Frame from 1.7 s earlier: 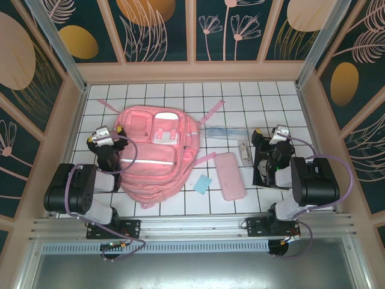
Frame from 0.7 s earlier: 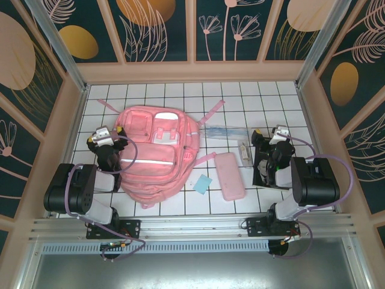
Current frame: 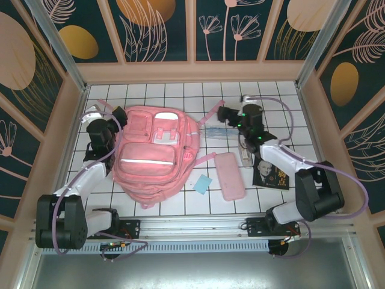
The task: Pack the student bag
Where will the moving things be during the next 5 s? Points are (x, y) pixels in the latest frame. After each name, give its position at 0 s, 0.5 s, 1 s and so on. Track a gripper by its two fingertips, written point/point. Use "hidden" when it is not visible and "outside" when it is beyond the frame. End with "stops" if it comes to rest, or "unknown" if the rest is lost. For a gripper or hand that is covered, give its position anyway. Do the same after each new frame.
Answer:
pink backpack: (156, 154) (160, 146) (165, 138) (171, 129) (179, 117) (181, 113) (180, 112) (181, 110) (183, 108) stops
blue ruler set in clear sleeve: (225, 132) (228, 131) (230, 130) (233, 126) (238, 118) (239, 116) (239, 116) (240, 113) (242, 109) stops
robot's left gripper: (98, 119)/(116, 109) (106, 150)/(123, 137) (124, 165)/(138, 152) (165, 145)/(178, 134) (145, 129)/(161, 118) (142, 140)/(152, 130) (152, 130)/(152, 130) (155, 123)/(155, 123) (161, 118)/(162, 118) stops
robot's right gripper: (223, 108)/(242, 111) (184, 144)/(198, 148) (181, 108)/(189, 113) (197, 100)/(211, 104) (208, 138)/(222, 144) (210, 133)/(223, 140) (211, 134)/(223, 140) (213, 123)/(227, 128) (194, 130)/(205, 131) (173, 142)/(179, 143) (169, 136)/(172, 136)

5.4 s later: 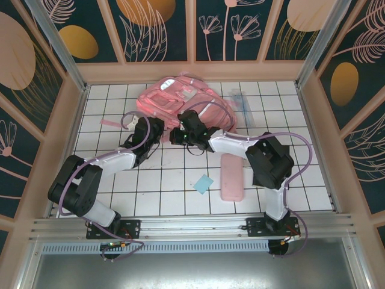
pink backpack: (185, 107) (184, 107) (184, 108) (180, 108) (175, 108) (175, 112) (175, 115) (176, 113) (194, 115) (196, 115) (199, 115)
robot's left gripper: (160, 121)/(160, 121) (157, 121)/(157, 120) (153, 119)/(153, 118) (144, 116)/(154, 103) (152, 141)/(158, 128) (160, 132)/(161, 132) (155, 133)/(155, 132) (151, 125)/(152, 125) (139, 115)/(153, 102) (146, 142)/(155, 128) (162, 135)/(164, 130)
robot's right gripper: (172, 137)/(172, 137) (188, 144)/(188, 144) (214, 142)/(215, 142) (187, 146)/(188, 146) (171, 141)/(171, 141) (177, 153)/(177, 153) (210, 142)/(211, 142) (193, 148)/(193, 147) (163, 146)/(163, 145) (165, 145)/(165, 145) (171, 148)/(172, 148)

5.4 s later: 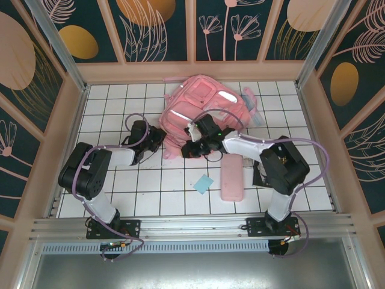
pink backpack: (202, 115) (200, 116) (194, 114) (180, 114) (171, 115) stops
black book with portrait: (271, 167) (271, 167) (271, 167) (271, 167) (271, 167) (271, 167) (267, 166) (261, 164) (255, 162) (244, 158) (237, 156)
pink pencil case: (232, 177) (232, 177) (232, 177) (232, 177) (232, 177) (232, 177) (230, 177) (226, 176) (223, 176) (214, 176) (208, 176)
blue sticky note pad: (203, 184) (203, 184) (203, 184) (203, 184) (203, 184) (203, 184) (202, 184) (202, 184) (202, 184) (196, 187) (193, 190)
small eraser in clear pack: (245, 154) (245, 154) (245, 154) (245, 154) (245, 154) (245, 154) (242, 152) (237, 150) (233, 148) (223, 146) (216, 146)
robot's left gripper: (164, 134)/(164, 133) (159, 131)/(159, 130) (154, 129)/(155, 128) (155, 142)/(156, 141) (157, 141)/(170, 133) (167, 126)/(180, 120) (207, 131)/(219, 127) (209, 132)/(221, 129) (213, 132)/(224, 129) (213, 136)/(224, 133) (215, 140)/(225, 137)
robot's right gripper: (182, 155)/(183, 155) (219, 155)/(219, 155) (233, 136)/(233, 136) (220, 123)/(220, 123) (214, 109)/(224, 109) (241, 124)/(261, 129) (281, 151)/(294, 168) (262, 151)/(276, 164) (258, 156)/(273, 167) (253, 154)/(260, 159) (249, 154)/(252, 157)

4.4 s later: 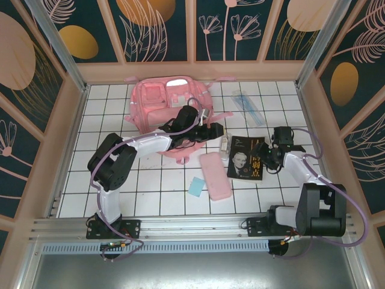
black book with portrait: (246, 159) (238, 156) (234, 154) (236, 150) (238, 147) (236, 145) (234, 143) (233, 146) (233, 148) (236, 137) (222, 96)
pink pencil case: (215, 176) (209, 176) (205, 176) stops
small eraser in clear pack: (225, 146) (217, 146) (213, 145) stops
robot's left gripper: (213, 135)/(224, 132) (214, 138)/(224, 134) (216, 144)/(226, 141) (217, 143)/(227, 139) (216, 139)/(227, 135) (220, 138)/(230, 133) (224, 139)/(231, 133) (224, 145)/(228, 137) (223, 145)/(227, 141) (225, 137)/(226, 136) (211, 97)/(212, 95)
robot's right gripper: (253, 154)/(263, 161) (249, 153)/(254, 157) (242, 153)/(246, 155) (241, 151)/(242, 152) (245, 143)/(245, 143) (245, 138)/(246, 138) (243, 130)/(243, 130) (241, 146)/(241, 146) (240, 152)/(241, 153) (241, 133)/(252, 143) (228, 118)/(237, 130)

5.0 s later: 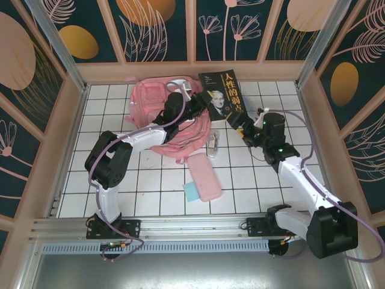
pink backpack: (171, 115) (171, 115) (171, 115) (171, 115) (171, 115) (171, 115) (170, 114) (172, 114) (179, 115) stops
black book with portrait: (222, 96) (212, 104) (210, 100) (224, 102) (238, 113) (237, 118) (237, 118) (245, 116) (233, 116) (205, 123) hidden
robot's left gripper: (212, 97)/(213, 95) (202, 106)/(203, 104) (200, 103)/(201, 101) (199, 114)/(205, 107) (186, 111)/(200, 116) (180, 127)/(191, 135) (181, 130)/(186, 133) (186, 120)/(187, 120) (190, 99)/(191, 99) (192, 96)/(192, 96) (193, 101)/(193, 101)
robot's right gripper: (228, 118)/(238, 130) (210, 113)/(216, 125) (214, 111)/(216, 115) (228, 113)/(229, 114) (239, 123)/(241, 125) (239, 128)/(241, 129) (239, 128)/(241, 129) (246, 126)/(248, 127) (236, 127)/(238, 129) (204, 130)/(205, 131) (185, 113)/(186, 115)

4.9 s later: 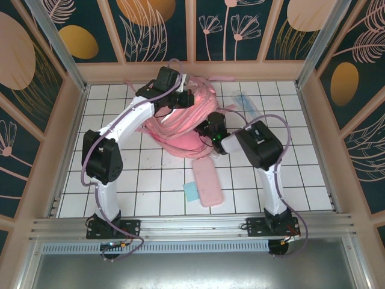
pink backpack: (179, 116) (179, 116) (178, 115) (176, 118) (175, 120) (176, 120) (177, 121) (175, 119) (172, 116) (169, 114) (163, 113)
robot's left gripper: (193, 101)/(193, 101) (191, 100)/(191, 100) (190, 99)/(190, 99) (183, 96)/(183, 96) (188, 98)/(189, 98) (187, 99)/(188, 99) (156, 118)/(174, 111) (143, 141)/(158, 129) (139, 117)/(154, 107) (134, 114)/(150, 106) (124, 108)/(142, 102)
robot's right gripper: (188, 115)/(188, 116) (190, 110)/(194, 121) (192, 114)/(198, 125) (178, 103)/(192, 114) (192, 119)/(206, 130) (212, 121)/(225, 128) (211, 129)/(222, 133) (203, 132)/(209, 135) (171, 143)/(176, 145) (207, 116)/(214, 117) (194, 120)/(201, 123)

